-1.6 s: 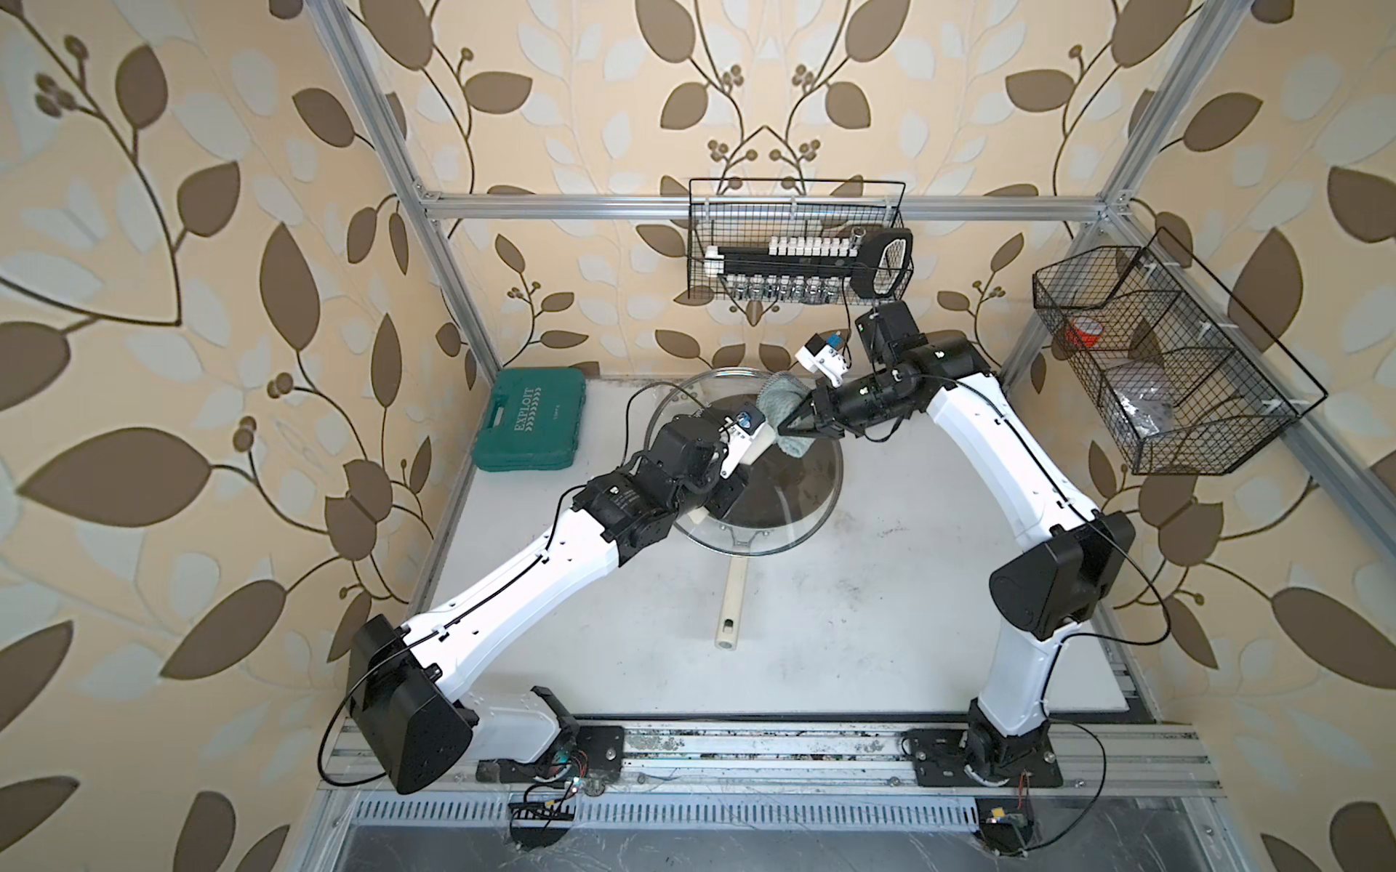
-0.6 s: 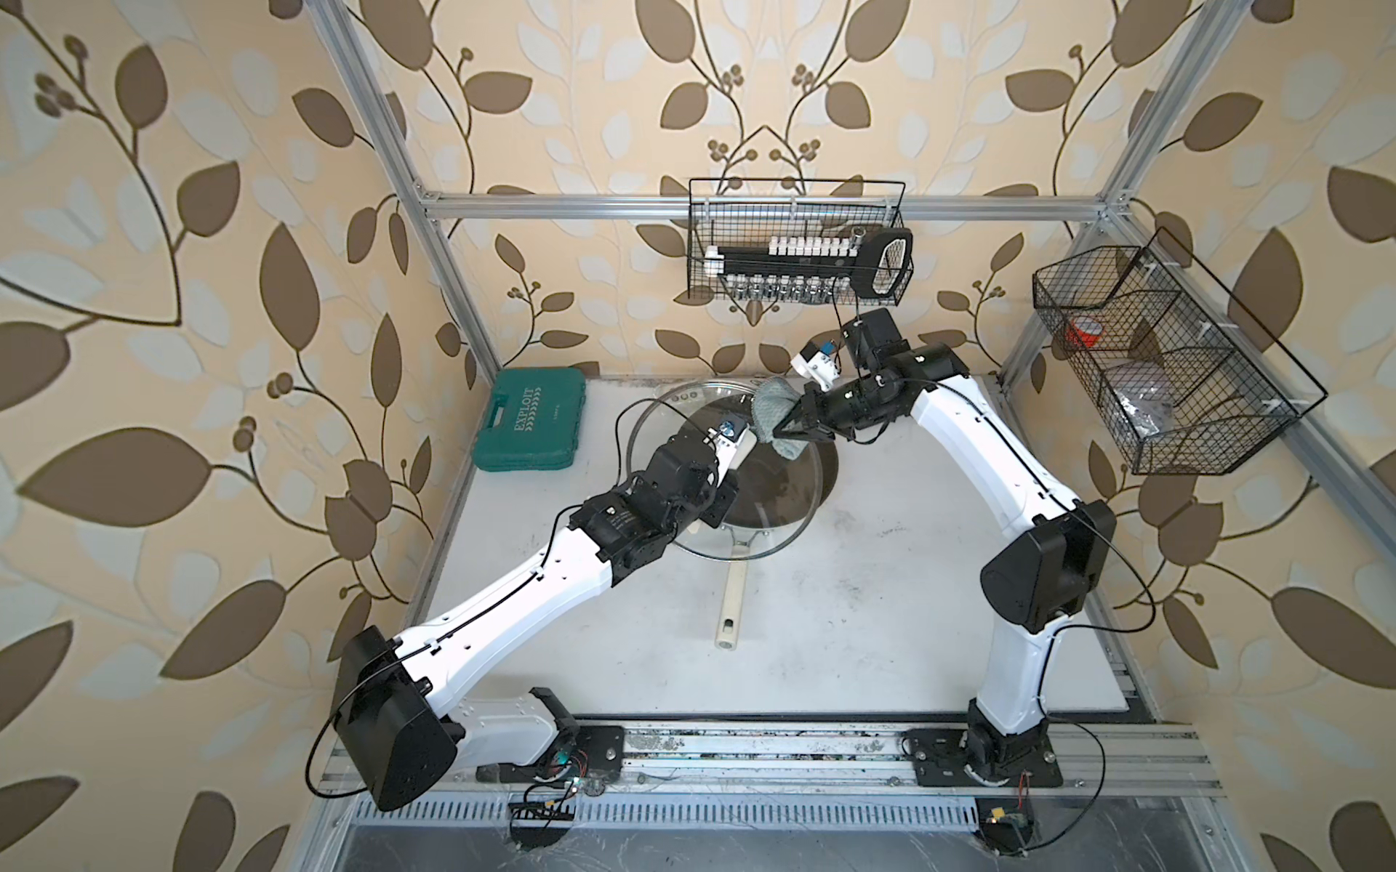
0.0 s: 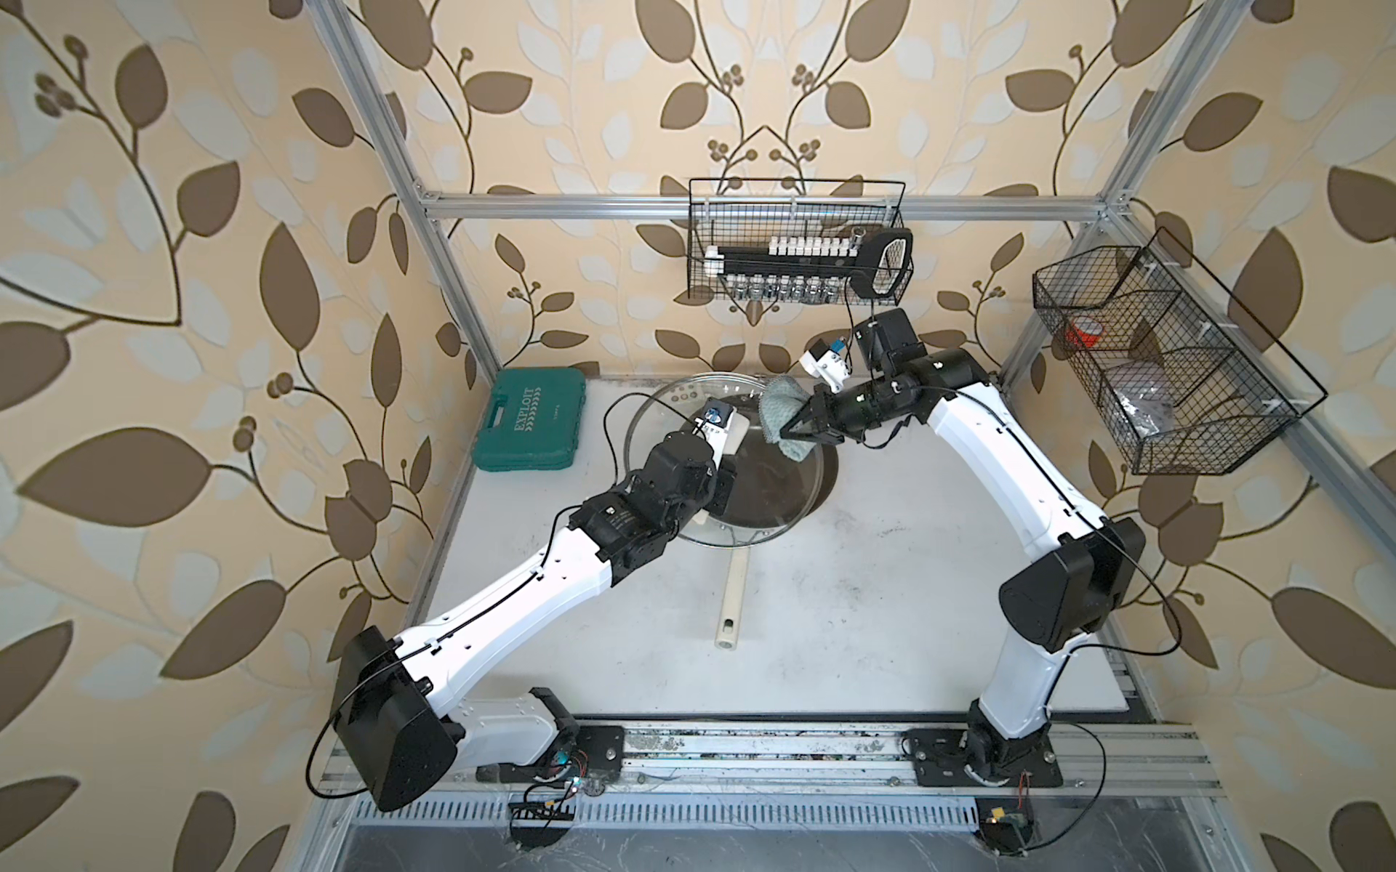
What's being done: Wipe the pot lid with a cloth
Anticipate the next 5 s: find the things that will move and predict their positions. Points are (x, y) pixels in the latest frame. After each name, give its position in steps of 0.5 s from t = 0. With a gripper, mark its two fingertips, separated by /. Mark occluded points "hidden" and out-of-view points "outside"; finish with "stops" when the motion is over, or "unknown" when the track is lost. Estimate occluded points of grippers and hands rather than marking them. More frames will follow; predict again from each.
grey-green cloth: (787, 416) (777, 431) (769, 446) (773, 450) (773, 422) (771, 464) (775, 462) (777, 418) (777, 436) (787, 486) (840, 490)
robot's right gripper: (784, 433)/(785, 434) (774, 429)/(775, 430) (770, 482)/(772, 482) (778, 473)/(780, 473) (777, 439)/(778, 439) (773, 509)/(775, 509) (777, 484)/(779, 484) (774, 438)/(776, 438) (777, 463)/(779, 463) (780, 516)/(782, 516) (857, 512)/(859, 512)

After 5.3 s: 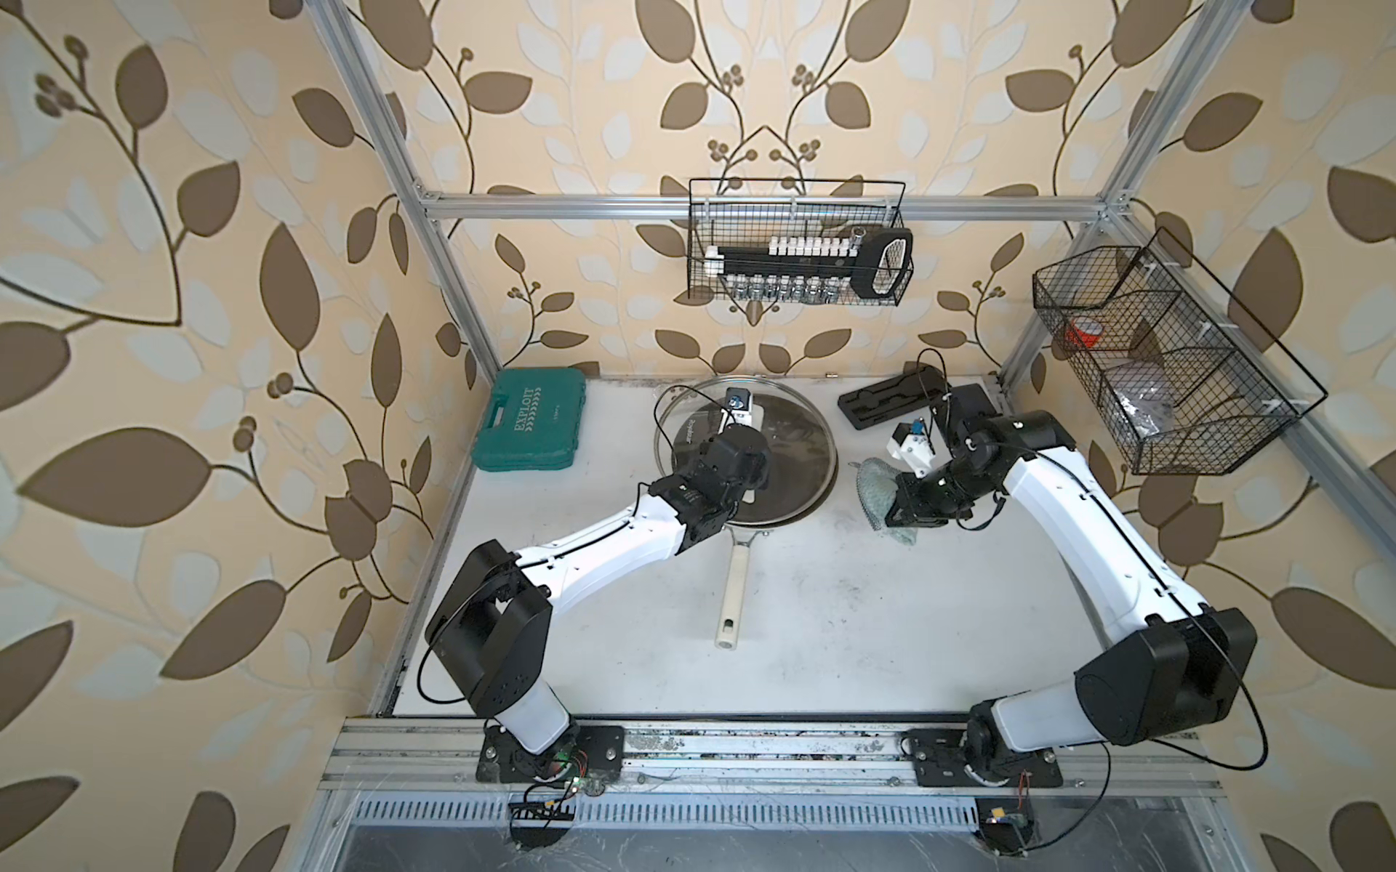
grey-green cloth: (883, 499) (903, 545) (894, 557) (885, 569) stops
robot's left gripper: (735, 437)/(758, 440) (747, 441)/(769, 444) (750, 444)/(772, 446) (748, 448)/(770, 449) (748, 448)/(770, 449) (745, 449)/(767, 450) (745, 450)/(766, 450) (744, 450)/(765, 451) (744, 450)/(765, 451) (730, 443)/(783, 443) (684, 437)/(738, 437)
robot's right gripper: (890, 523)/(892, 523) (911, 566)/(913, 566) (891, 578)/(899, 577) (869, 583)/(924, 578) (879, 536)/(937, 533) (882, 511)/(938, 507) (873, 519)/(924, 507) (871, 523)/(921, 510) (868, 525)/(917, 509) stops

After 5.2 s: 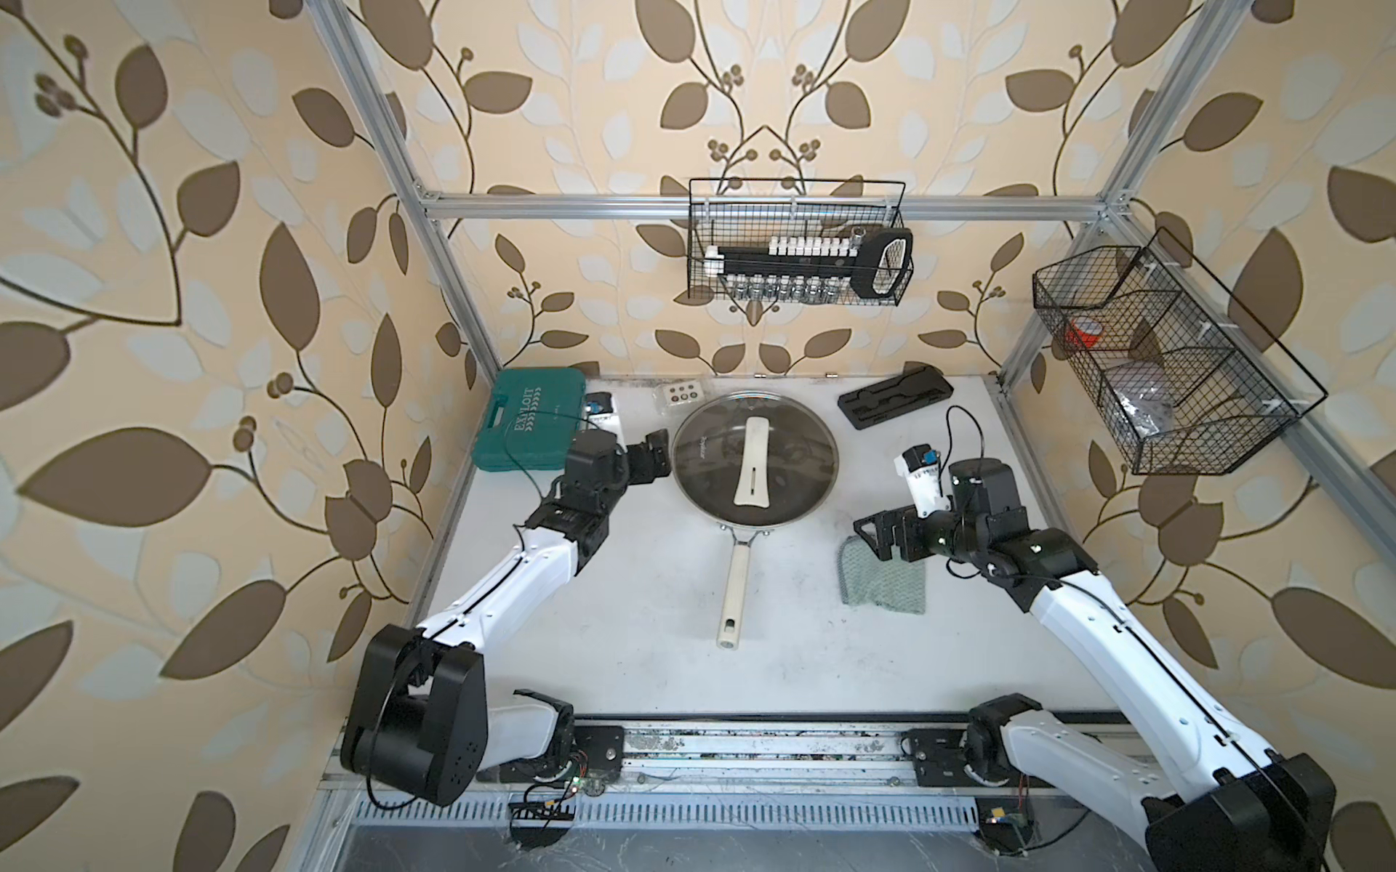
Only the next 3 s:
robot's left gripper: (613, 442)/(664, 437) (567, 489)/(616, 478) (555, 488)/(604, 478) (555, 508)/(605, 499) (566, 517)/(616, 514) stops
robot's right gripper: (858, 527)/(906, 514) (885, 512)/(940, 505) (899, 497)/(953, 496) stops

